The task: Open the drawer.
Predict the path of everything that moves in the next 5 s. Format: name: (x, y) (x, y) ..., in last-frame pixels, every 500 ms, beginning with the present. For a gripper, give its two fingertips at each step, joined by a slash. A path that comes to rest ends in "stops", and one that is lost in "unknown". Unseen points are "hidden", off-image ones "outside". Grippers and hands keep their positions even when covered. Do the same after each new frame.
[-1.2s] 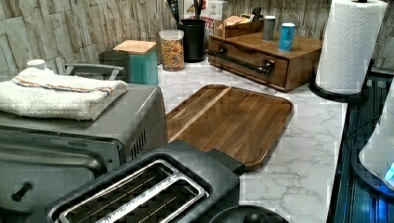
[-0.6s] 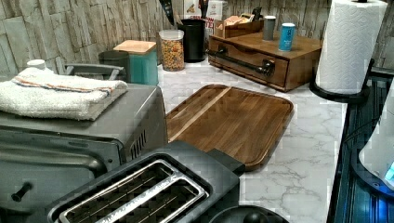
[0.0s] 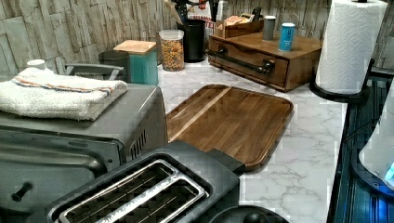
black robot gripper: (185, 25)/(214, 20) (196, 22)/(220, 18) (204, 23)/(224, 18) (208, 31)/(226, 25) (215, 49)/(233, 39) (215, 57)/(234, 48) (217, 65)/(235, 56) (220, 72)/(239, 62) (219, 76)/(239, 65) (219, 75)/(238, 65) (216, 73)/(236, 64)

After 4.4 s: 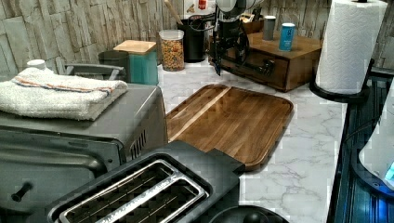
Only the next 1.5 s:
wooden drawer with black handle: (260, 60) (260, 60) (256, 61) (246, 65)
black robot gripper: (219, 76)/(239, 65) (216, 73)/(237, 65) (210, 74)/(231, 66) (199, 77)/(220, 70)

